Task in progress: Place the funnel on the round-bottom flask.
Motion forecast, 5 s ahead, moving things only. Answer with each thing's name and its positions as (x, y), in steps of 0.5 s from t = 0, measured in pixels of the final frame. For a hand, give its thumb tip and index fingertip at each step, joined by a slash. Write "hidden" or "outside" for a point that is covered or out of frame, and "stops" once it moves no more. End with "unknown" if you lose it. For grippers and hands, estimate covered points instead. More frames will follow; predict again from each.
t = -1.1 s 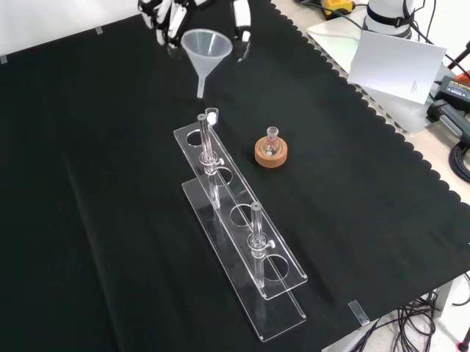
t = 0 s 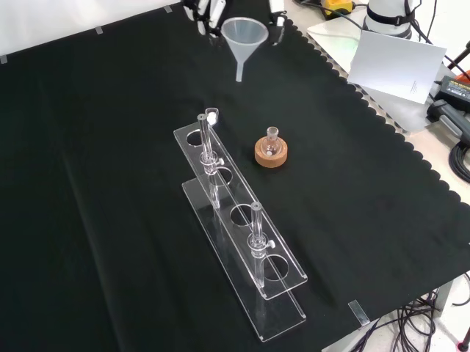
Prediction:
translucent plastic funnel: (243, 40) (261, 56) (271, 74) (277, 85) (265, 88) (266, 92) (269, 94) (271, 97) (270, 99) (271, 103) (272, 109)
white five-fingered robot hand: (275, 41)/(216, 43) (291, 55)/(234, 60) (301, 71)/(245, 79) (305, 82)/(250, 92) (292, 86)/(239, 95) (294, 90)/(240, 99) (297, 92)/(243, 101) (299, 94)/(246, 104) (297, 97)/(244, 108) (298, 101)/(246, 111) (298, 108)/(247, 118)

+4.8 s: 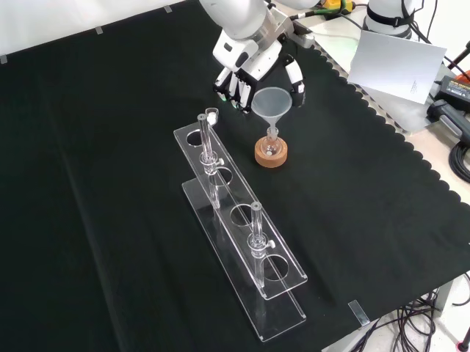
translucent plastic funnel: (272, 106) (272, 114) (270, 112) (269, 113) (270, 114) (273, 114) (274, 114) (274, 113) (274, 112) (272, 114) (270, 115)
white five-fingered robot hand: (298, 104)/(247, 114) (298, 113)/(248, 123) (297, 111)/(246, 122) (295, 112)/(245, 122) (297, 114)/(246, 122) (300, 116)/(250, 124) (301, 114)/(249, 123) (301, 112)/(248, 123) (302, 111)/(245, 122) (304, 110)/(239, 122) (306, 109)/(232, 121)

